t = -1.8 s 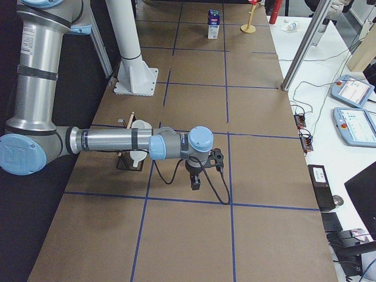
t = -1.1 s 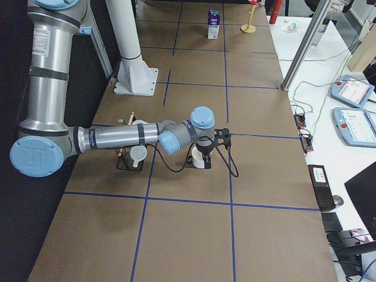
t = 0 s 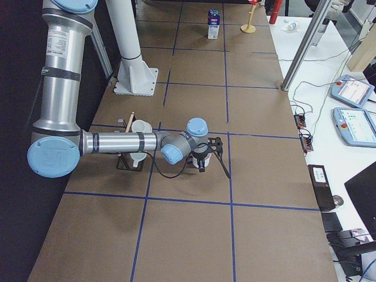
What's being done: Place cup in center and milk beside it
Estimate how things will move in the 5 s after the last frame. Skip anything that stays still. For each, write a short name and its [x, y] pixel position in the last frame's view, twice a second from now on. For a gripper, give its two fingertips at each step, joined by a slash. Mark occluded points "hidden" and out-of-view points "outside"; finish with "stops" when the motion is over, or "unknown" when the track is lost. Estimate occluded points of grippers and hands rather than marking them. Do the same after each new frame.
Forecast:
white mug with dark handle: [199, 158] [206, 145] [212, 127] [219, 96] [220, 84] [219, 84] stops
robot's left gripper: outside/[201, 1] outside/[201, 1] outside/[201, 1] outside/[201, 1] outside/[201, 1] outside/[201, 1] outside/[201, 1] outside/[203, 0] outside outside outside
robot's right gripper: [201, 158]/[202, 171] [204, 158]/[204, 160] [217, 127]/[217, 127] [223, 94]/[223, 94] [218, 87]/[218, 87] [216, 87]/[216, 88] [221, 80]/[219, 87] [228, 78]/[227, 89] [226, 108]/[229, 122] [206, 148]/[210, 167] [183, 175]/[185, 196]

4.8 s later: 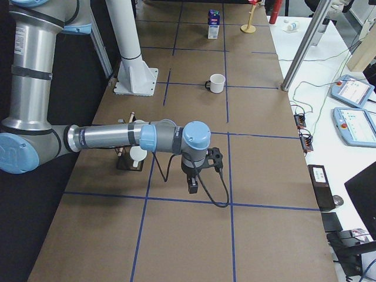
blue and white milk carton: [213, 24] [213, 24] [213, 24] [213, 24] [213, 24] [214, 24] [218, 25] [219, 37] [218, 53] [218, 62] [217, 66]
robot's left gripper: outside outside [216, 3]/[215, 7] [214, 10]/[213, 16] [213, 14]/[212, 20] [214, 18]/[212, 23] [218, 19]/[218, 22] [223, 24]/[223, 27] [219, 45]/[219, 49] [218, 58]/[219, 62] [217, 61]/[218, 65]
robot's right gripper: [188, 169]/[192, 189] [184, 176]/[185, 197] stops

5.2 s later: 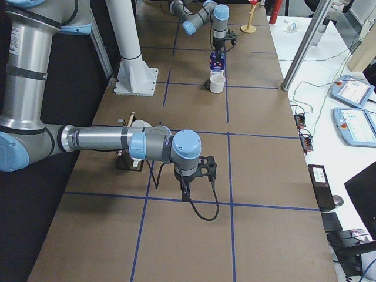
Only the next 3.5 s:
robot's left gripper: [217, 58]/[218, 66] [220, 42]/[219, 50] [228, 14]/[224, 20] [223, 2]/[220, 7] outside/[208, 2] outside/[203, 2] stops

